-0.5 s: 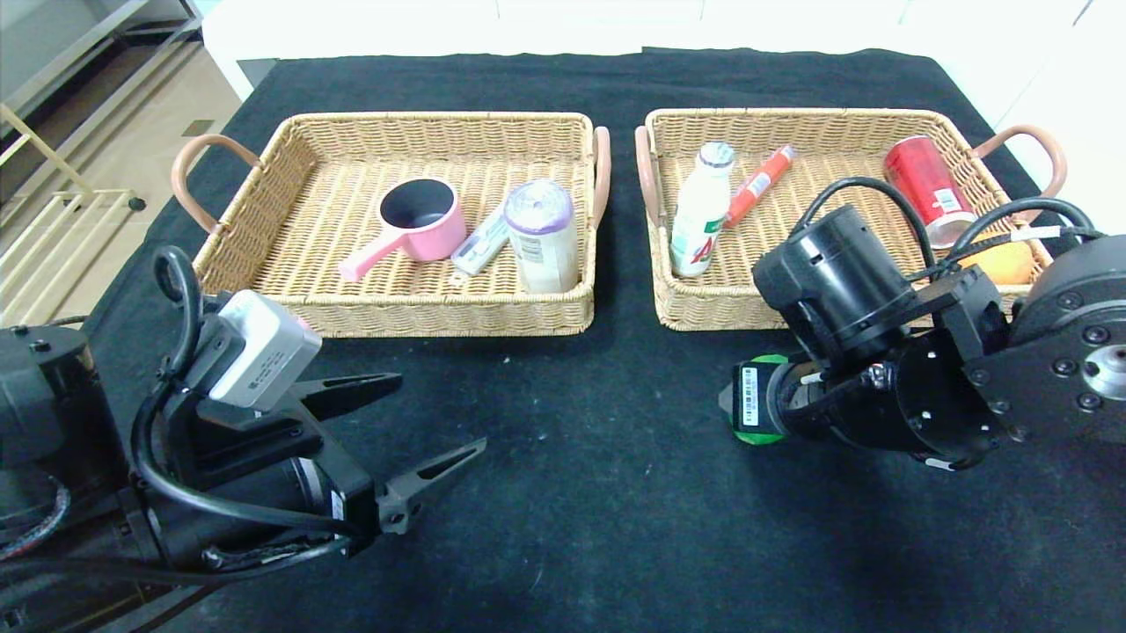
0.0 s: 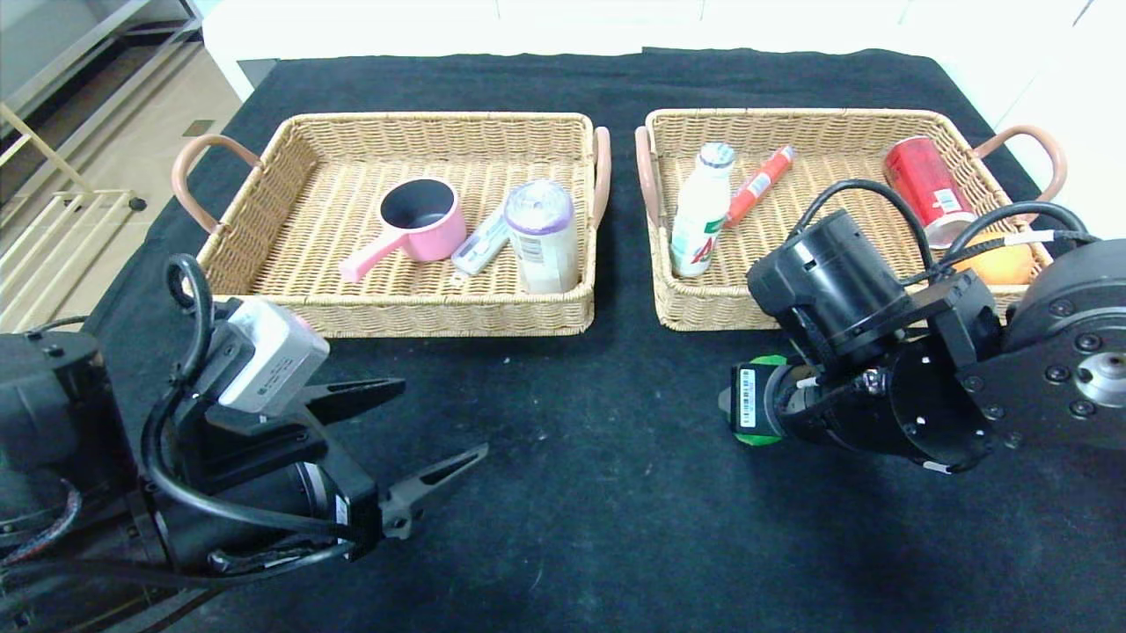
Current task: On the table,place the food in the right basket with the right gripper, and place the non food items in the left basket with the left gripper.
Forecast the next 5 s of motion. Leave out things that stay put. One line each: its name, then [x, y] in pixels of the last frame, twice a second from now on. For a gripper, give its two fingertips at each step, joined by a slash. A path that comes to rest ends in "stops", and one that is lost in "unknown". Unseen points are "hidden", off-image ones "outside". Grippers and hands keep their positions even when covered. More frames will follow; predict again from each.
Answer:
green lime: [769, 401] [785, 398] [801, 395] [842, 365] [878, 281] [900, 217] [889, 213] [876, 222] [873, 223] [880, 237] [888, 250]
robot's right gripper: [723, 414]/[787, 418] [722, 417]/[786, 420] [739, 417]/[808, 415] [794, 384]/[868, 375] [830, 285]/[902, 281] [848, 225]/[916, 228] [834, 220]/[896, 224] [824, 232]/[883, 235] [821, 231]/[880, 234] [812, 231]/[889, 235] [816, 223]/[906, 229]

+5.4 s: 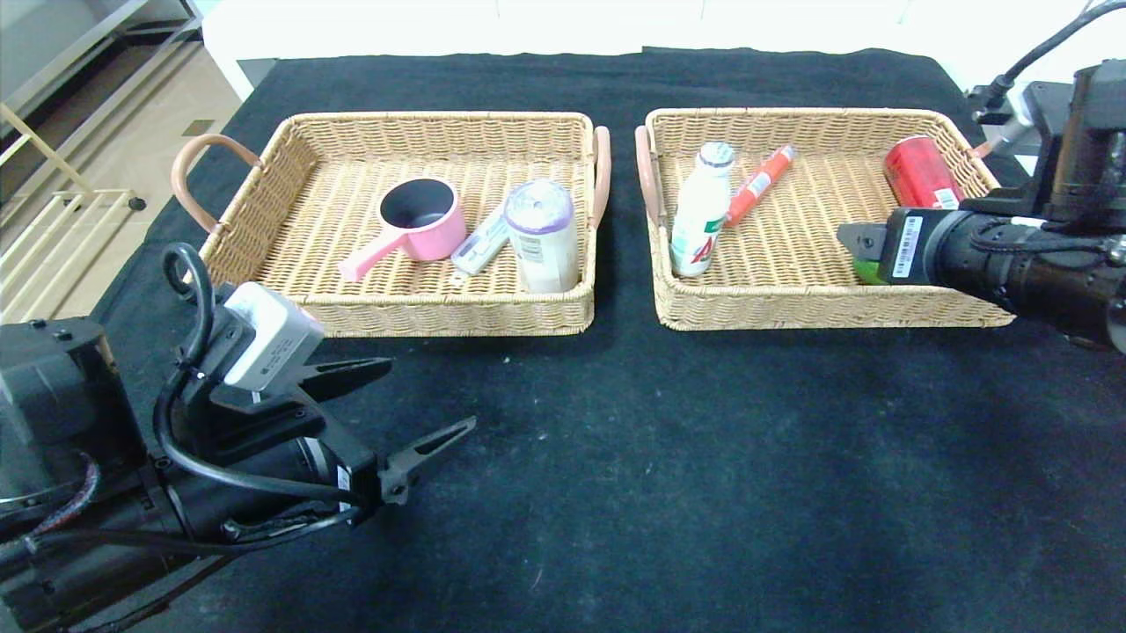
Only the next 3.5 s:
robot's left gripper: [395, 368]/[475, 428] [337, 371]/[422, 419] [210, 404]/[314, 456] outside/[50, 575] outside outside outside outside
robot's right gripper: [840, 235]/[943, 240] [911, 288]/[1024, 282] [1094, 402]/outside outside outside outside outside outside

